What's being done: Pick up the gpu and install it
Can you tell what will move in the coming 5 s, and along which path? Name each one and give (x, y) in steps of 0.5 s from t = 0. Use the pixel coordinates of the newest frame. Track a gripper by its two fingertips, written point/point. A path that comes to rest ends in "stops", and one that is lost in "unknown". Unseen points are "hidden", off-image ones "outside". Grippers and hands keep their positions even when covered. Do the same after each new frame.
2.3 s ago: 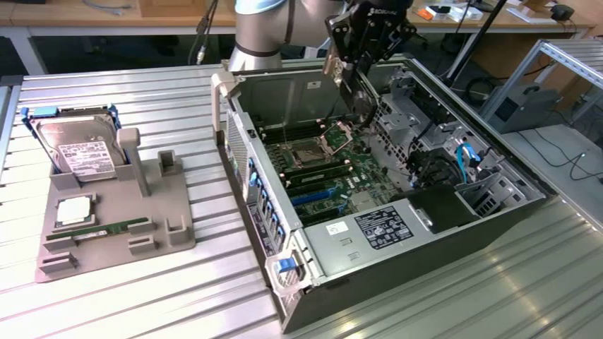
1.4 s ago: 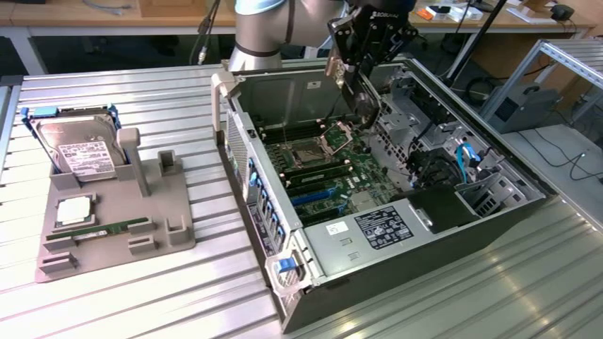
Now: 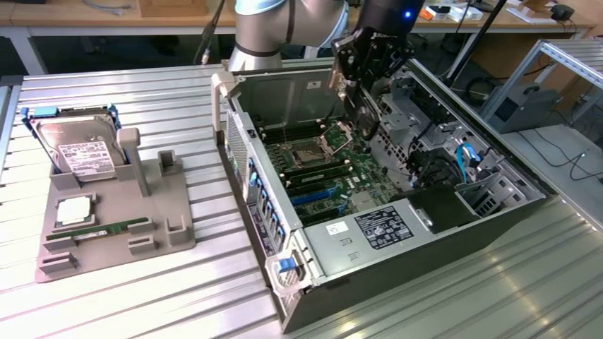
graphics card: (356, 103) (354, 107) (353, 112) (352, 115) (351, 118) (350, 120) (349, 122) (349, 124) (348, 126) stops
gripper: (361, 96)/(352, 97) (359, 100)/(350, 101) (358, 103)/(349, 104) (357, 107)/(348, 107) (356, 110)/(347, 110) (355, 112)/(346, 113) (354, 115)/(345, 116) (353, 117)/(344, 118) (352, 119)/(344, 120) stops

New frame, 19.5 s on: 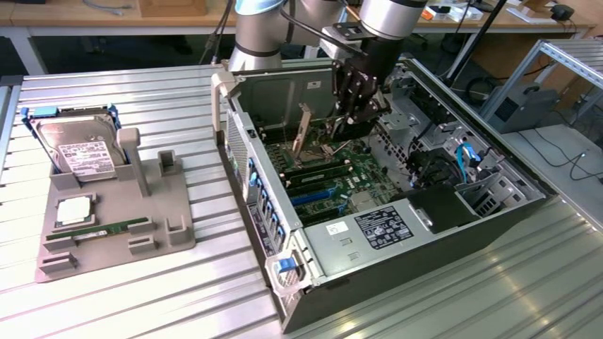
graphics card: (339, 130) (340, 134) (340, 137) (341, 141) (341, 145) (341, 148) (336, 151) (330, 153) (328, 155) (326, 158) (324, 161)
gripper: (339, 123)/(344, 129) (340, 126)/(345, 133) (342, 130)/(347, 137) (343, 135)/(348, 143) (344, 139)/(349, 146) (344, 141)/(349, 149) (341, 143)/(346, 151) (332, 147)/(336, 155) (330, 150)/(335, 157) (331, 154)/(336, 162) (328, 157)/(332, 165)

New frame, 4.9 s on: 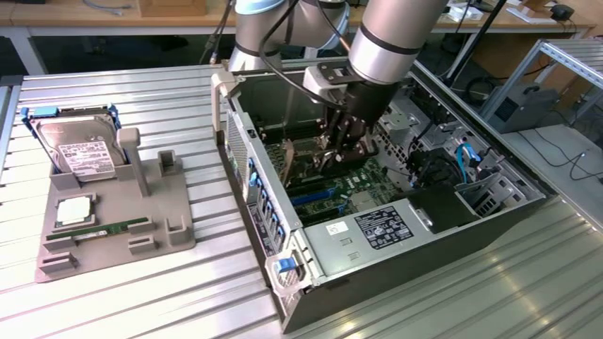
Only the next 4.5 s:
graphics card: (325, 160) (322, 165) (319, 169) (317, 173) (315, 178) (313, 182) (312, 186) stops
gripper: (328, 157)/(332, 165) (325, 164)/(330, 172) (322, 168)/(326, 176) (320, 171)/(324, 179) (317, 174)/(321, 182) (314, 177)/(317, 185) stops

